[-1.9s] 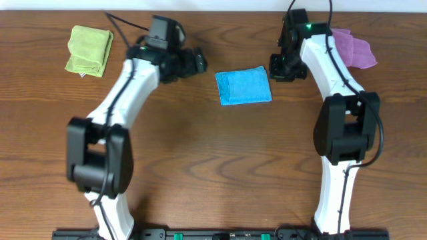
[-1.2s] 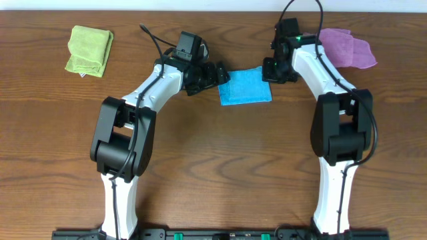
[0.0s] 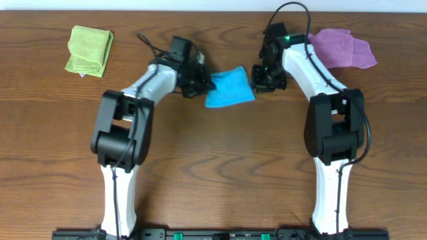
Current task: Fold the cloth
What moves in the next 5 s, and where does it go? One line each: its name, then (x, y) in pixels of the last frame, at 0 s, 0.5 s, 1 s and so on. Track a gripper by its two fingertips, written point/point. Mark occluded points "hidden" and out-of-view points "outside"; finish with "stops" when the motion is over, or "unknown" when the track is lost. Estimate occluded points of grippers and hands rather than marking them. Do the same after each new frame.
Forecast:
blue folded cloth: (230, 88) (98, 4) (82, 13) (80, 22) (88, 33) (90, 46) (91, 51) stops
robot's left gripper: (212, 86)/(212, 86) outside (68, 13)/(68, 13) (66, 19)/(66, 18) (80, 37)/(80, 37) (81, 60)/(81, 59) (84, 88)/(79, 60) (34, 75)/(45, 44) (58, 10)/outside (59, 65)/(110, 65) (52, 104)/(104, 106)
robot's right gripper: (259, 90)/(259, 90) (271, 75)/(271, 75) (265, 85)/(265, 85) (265, 89)/(265, 89) (259, 90)/(259, 90) (253, 89)/(253, 89) (248, 89)/(248, 89) (240, 54)/(272, 45) outside (271, 22)/outside (285, 68)/(334, 42)

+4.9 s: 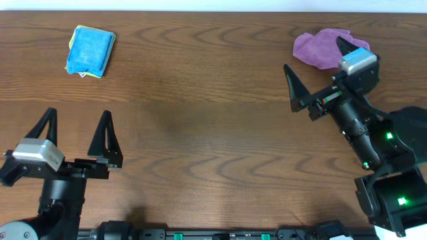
robot's left gripper: (54, 106)/(106, 108) (62, 111)/(111, 112) (90, 135)/(130, 134) (96, 147)/(130, 140) (97, 152)/(129, 143) stops
robot's right gripper: (285, 65)/(335, 40) (277, 113)/(315, 93) (281, 160)/(314, 142) (281, 160)/(314, 142) (281, 160)/(314, 142) (281, 160)/(314, 142) (281, 157)/(315, 139) (289, 157)/(326, 141) (286, 166)/(321, 153) (282, 172)/(314, 160) (282, 172)/(314, 160)

